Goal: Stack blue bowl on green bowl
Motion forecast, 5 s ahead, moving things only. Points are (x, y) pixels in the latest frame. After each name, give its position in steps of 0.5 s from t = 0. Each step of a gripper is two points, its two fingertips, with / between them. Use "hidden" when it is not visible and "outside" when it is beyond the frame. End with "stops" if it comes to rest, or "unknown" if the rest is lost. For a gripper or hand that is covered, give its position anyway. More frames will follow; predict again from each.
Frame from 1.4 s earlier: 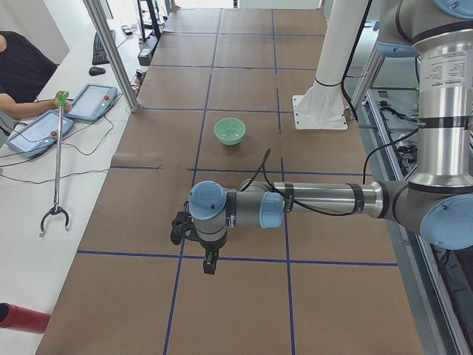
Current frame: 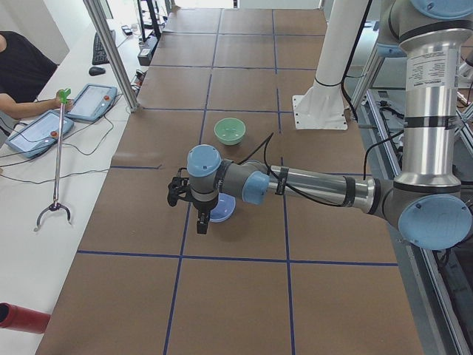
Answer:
blue bowl: (216, 207) (216, 207) (216, 207) (213, 193) (208, 175) (204, 156) (213, 131) (221, 115) (226, 119) (228, 122) (229, 125)
robot gripper: (202, 234)/(203, 225) (212, 228)/(213, 220) (218, 230)/(218, 222) (214, 215)/(215, 208) (208, 194)/(209, 189) (202, 173)/(203, 169) (216, 145)/(216, 142) (227, 127)/(227, 124) (231, 129)/(231, 126) (226, 131)/(227, 128) (218, 133)/(219, 129)

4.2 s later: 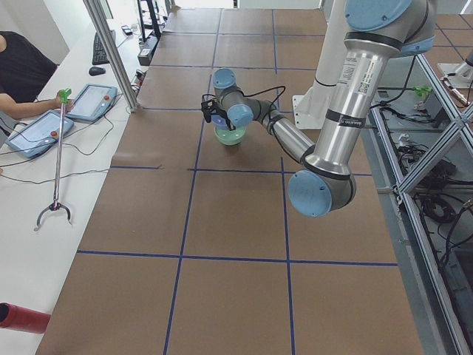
robot gripper: (232, 130)/(232, 127) (223, 132)/(224, 128) (215, 134)/(216, 129) (206, 135)/(207, 130) (189, 153)/(191, 148) (192, 192)/(194, 185) (201, 235)/(202, 227) (207, 265)/(208, 256) (208, 266)/(210, 257) stops

